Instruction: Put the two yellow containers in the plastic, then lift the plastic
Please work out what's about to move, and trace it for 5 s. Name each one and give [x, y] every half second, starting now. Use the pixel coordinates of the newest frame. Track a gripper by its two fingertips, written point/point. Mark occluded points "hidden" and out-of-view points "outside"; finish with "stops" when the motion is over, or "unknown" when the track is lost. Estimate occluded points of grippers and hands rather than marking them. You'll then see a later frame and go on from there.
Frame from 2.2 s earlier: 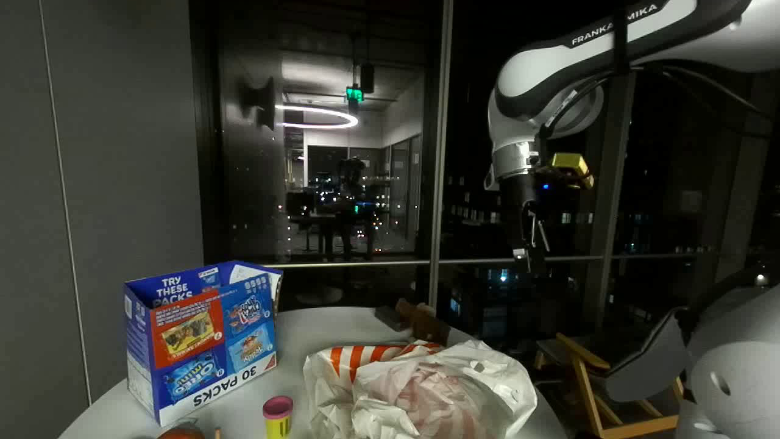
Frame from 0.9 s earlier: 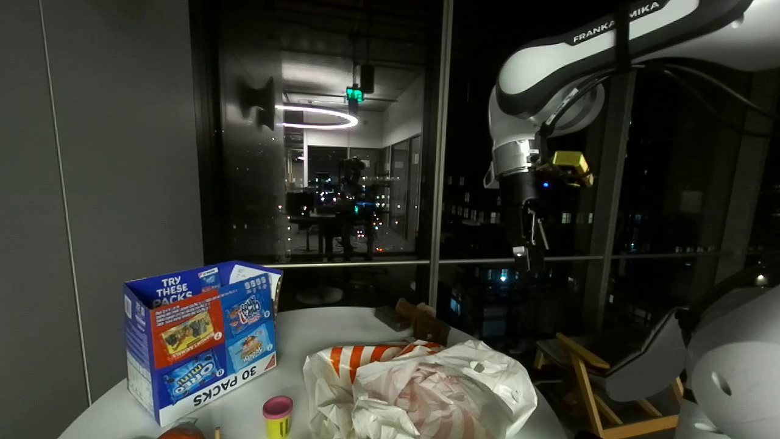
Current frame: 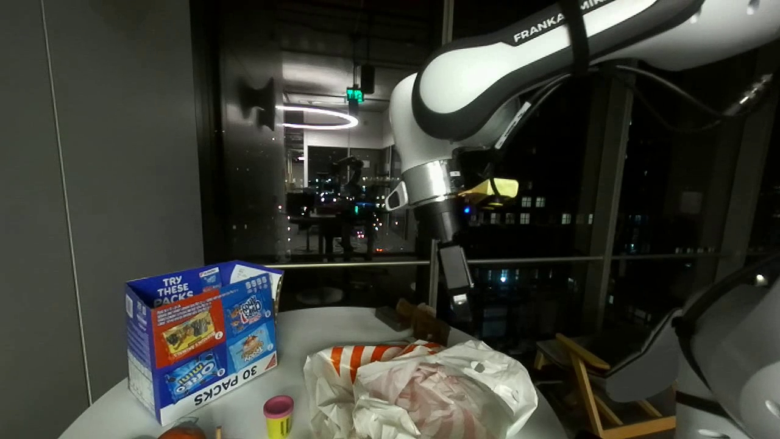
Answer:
yellow tub with orange lid: hidden hidden hidden hidden hidden hidden hidden [331, 387] [388, 342] [431, 361] [433, 389]
gripper: [459, 304]/[465, 319] [410, 357]/[417, 377] [378, 417]/outside [329, 430]/outside outside outside outside [326, 377]/[321, 397] [397, 323]/[389, 337] [443, 360]/[435, 374] [439, 390]/[429, 406]

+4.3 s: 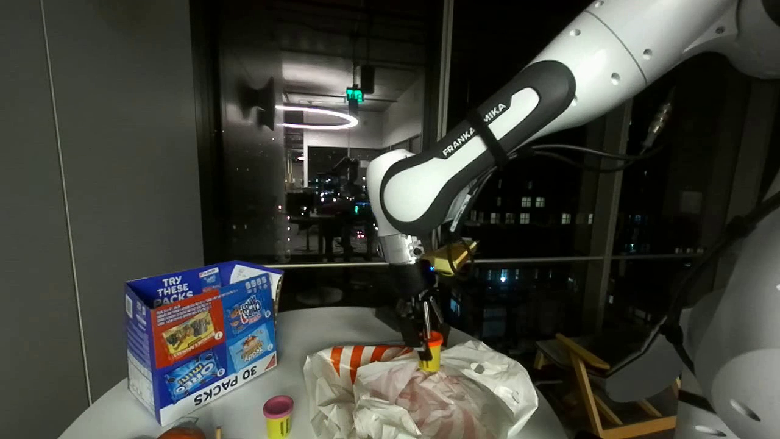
yellow tub with orange lid: [430, 351] [432, 379] [434, 407] stops
gripper: [436, 345]/[428, 359] [439, 382]/[430, 396] [441, 385]/[425, 410] [431, 336]/[416, 359] [383, 333]/[379, 362] [356, 362]/[356, 396] [336, 373]/[337, 410] [297, 376]/[297, 414] [272, 382]/[272, 417] [274, 396]/[273, 428] [273, 409]/[273, 428]

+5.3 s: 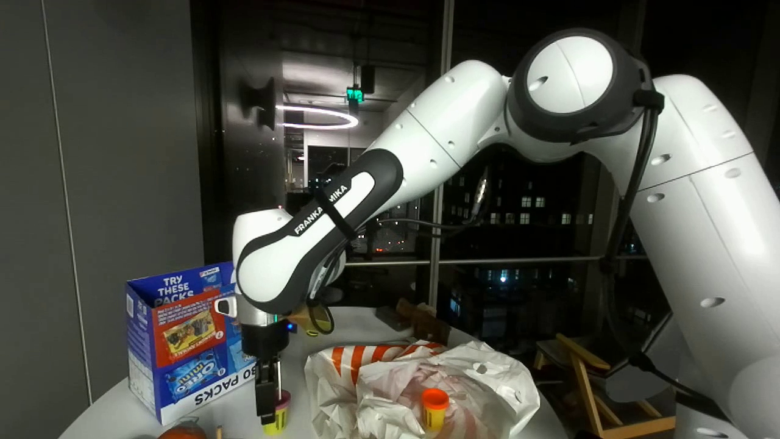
yellow tub with pink lid: [275, 412] [312, 373] [345, 356] [372, 374] [400, 392] [406, 409] [405, 420] [405, 420] [405, 420] hidden hidden
gripper: [270, 407]/[270, 424] [290, 360]/[288, 376] [357, 341]/[353, 357] [402, 354]/[396, 370] [408, 381]/[400, 395] [408, 407]/[398, 422] [395, 379]/[378, 404] [370, 374]/[353, 395] [380, 360]/[364, 381] [379, 345]/[366, 365] [396, 370]/[388, 392]

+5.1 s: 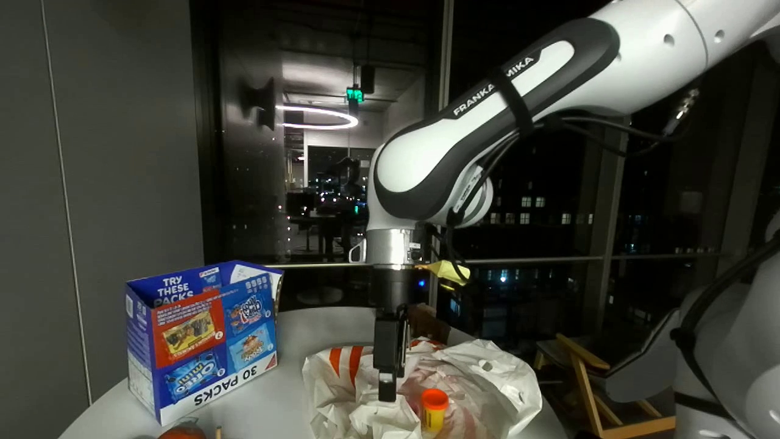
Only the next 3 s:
gripper: [398, 376]/[390, 399] [409, 401]/[400, 437] [396, 412]/[390, 431] [390, 408]/[390, 410] [391, 373]/[390, 375] [404, 305]/[403, 308] [409, 281]/[407, 285]

